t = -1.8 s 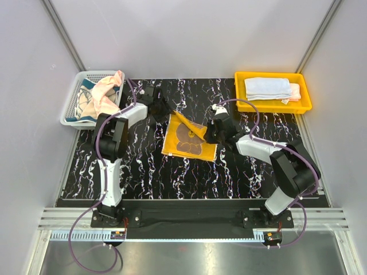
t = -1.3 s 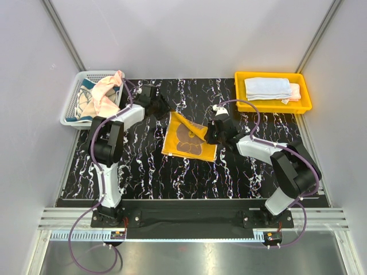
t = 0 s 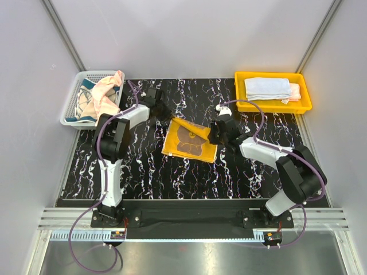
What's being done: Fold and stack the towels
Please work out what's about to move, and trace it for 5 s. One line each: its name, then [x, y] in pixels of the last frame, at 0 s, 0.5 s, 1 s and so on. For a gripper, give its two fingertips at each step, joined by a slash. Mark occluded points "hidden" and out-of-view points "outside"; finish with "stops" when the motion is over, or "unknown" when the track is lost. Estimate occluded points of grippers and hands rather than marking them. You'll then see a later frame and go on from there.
yellow BROWN towel: [189, 141] [190, 143] [191, 145] [192, 146] [192, 148] [193, 149] stops
robot's left gripper: [173, 117]/[173, 117] [170, 123]/[170, 123] [171, 132]/[171, 132] [172, 130]/[172, 130] [172, 143]/[172, 143] [171, 146]/[171, 146] [170, 153]/[173, 151] [169, 143]/[172, 141] [171, 157]/[174, 156] [172, 156]/[174, 155] [173, 154]/[175, 152]
robot's right gripper: [208, 137]/[209, 137] [212, 137]/[212, 137] [215, 144]/[216, 144] [217, 143]/[218, 143] [218, 149]/[219, 149] [218, 154]/[219, 154] [216, 158]/[221, 159] [214, 151]/[219, 152] [214, 164]/[218, 165] [215, 155]/[224, 158] [214, 155]/[224, 158]

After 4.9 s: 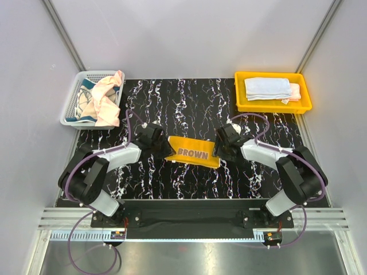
yellow BROWN towel: [193, 152] [192, 151] [201, 139] [219, 115] [241, 91] [261, 84] [269, 84] stops
robot's left gripper: [173, 154]/[175, 152] [174, 140]/[177, 139] [162, 130]/[166, 129] [159, 138]/[162, 138] [160, 139]/[164, 139] [162, 141]/[166, 141] [164, 143]/[167, 142] [163, 141]/[167, 140] [140, 126]/[147, 123] [106, 111]/[115, 101] [106, 110]/[107, 109]
robot's right gripper: [214, 155]/[224, 158] [213, 153]/[215, 154] [219, 141]/[219, 141] [237, 100]/[238, 100] [261, 78]/[261, 78] [281, 74]/[281, 73] [282, 76]/[299, 77] [271, 65]/[289, 72] [223, 115]/[240, 120] [214, 126]/[231, 130] [214, 129]/[232, 132]

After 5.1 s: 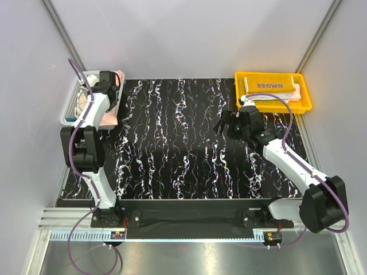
pink towel: [104, 100] [105, 97] [140, 113] [172, 145] [174, 145] [174, 145] [174, 145] [174, 146] [176, 154] [178, 164] [179, 167]
robot's left gripper: [107, 109]/[107, 109] [107, 87]/[107, 87] [160, 110]/[160, 110] [198, 143]/[203, 144] [170, 137]/[178, 134] [167, 168]/[176, 165] [174, 165]/[175, 165] [167, 157]/[167, 157] [159, 184]/[163, 182] [153, 142]/[159, 139] [163, 117]/[170, 117]
robot's right gripper: [214, 128]/[231, 132] [215, 128]/[232, 132] [217, 126]/[235, 130] [220, 127]/[238, 132] [206, 140]/[222, 141] [191, 145]/[206, 143] [195, 149]/[204, 147] [208, 150]/[212, 150] [214, 173]/[223, 173] [189, 133]/[194, 133] [206, 126]/[210, 127]

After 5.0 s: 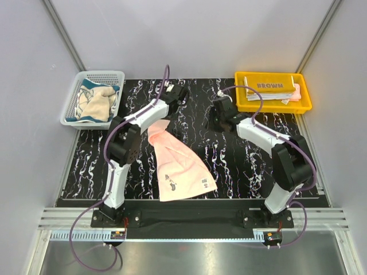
pink towel: [179, 167] [179, 167] [179, 167] [179, 166] [178, 165] [178, 165] [178, 165] [178, 165] [178, 165] [179, 162] [181, 146]
robot's left gripper: [163, 118]/[170, 118] [161, 122]/[168, 124] [162, 123]/[168, 124] [160, 120]/[160, 120] [152, 113]/[152, 113] [151, 114]/[151, 114] [151, 113]/[151, 113] [153, 113]/[153, 113] [153, 112]/[153, 112] [149, 108]/[149, 108] [152, 96]/[152, 96]
robot's right gripper: [206, 127]/[210, 128] [206, 128]/[210, 128] [206, 129]/[211, 130] [200, 127]/[204, 127] [177, 114]/[181, 115] [162, 127]/[168, 128] [160, 125]/[166, 127] [159, 123]/[165, 126] [158, 123]/[162, 125] [169, 125]/[169, 125] [198, 99]/[198, 99]

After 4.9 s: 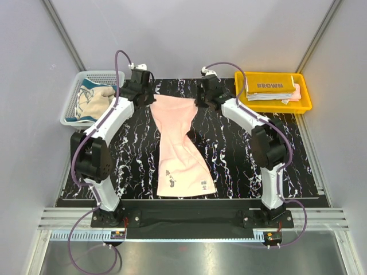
pink towel: [180, 147] [185, 139] [187, 130] [189, 126] [193, 130] [193, 134] [190, 140] stops
robot's left gripper: [149, 100]/[149, 100] [161, 90]/[161, 90] [160, 85]/[160, 85] [161, 74]/[161, 74] [157, 91]/[157, 91] [162, 105]/[162, 105] [161, 113]/[162, 112] [180, 108]/[186, 107] [190, 115]/[198, 114] [195, 113]/[203, 111] [195, 117]/[200, 116]
robot's right gripper: [195, 102]/[196, 102] [209, 90]/[210, 90] [209, 83]/[210, 83] [211, 75]/[212, 75] [216, 91]/[217, 90] [196, 113]/[197, 112] [197, 144]/[201, 143] [207, 143]/[211, 143] [219, 138]/[223, 139] [219, 141]/[222, 142] [219, 143]/[222, 144]

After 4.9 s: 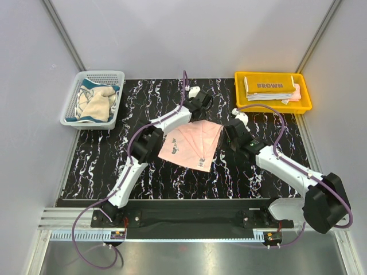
pink towel: [190, 142] [190, 142] [190, 142] [190, 142] [190, 142] [188, 143] [186, 145] [185, 147] stops
robot's left gripper: [195, 117]/[201, 116] [196, 117]/[199, 117] [196, 117]/[198, 116] [197, 115]/[197, 115] [177, 125]/[177, 125] [164, 142]/[165, 142] [160, 151]/[160, 151] [157, 156]/[160, 155] [153, 157]/[158, 155] [153, 162]/[157, 159] [155, 161]/[156, 161]
robot's right gripper: [219, 143]/[222, 144] [219, 144]/[223, 144] [219, 144]/[223, 145] [218, 145]/[222, 146] [212, 151]/[215, 152] [202, 155]/[207, 156] [202, 163]/[208, 165] stops

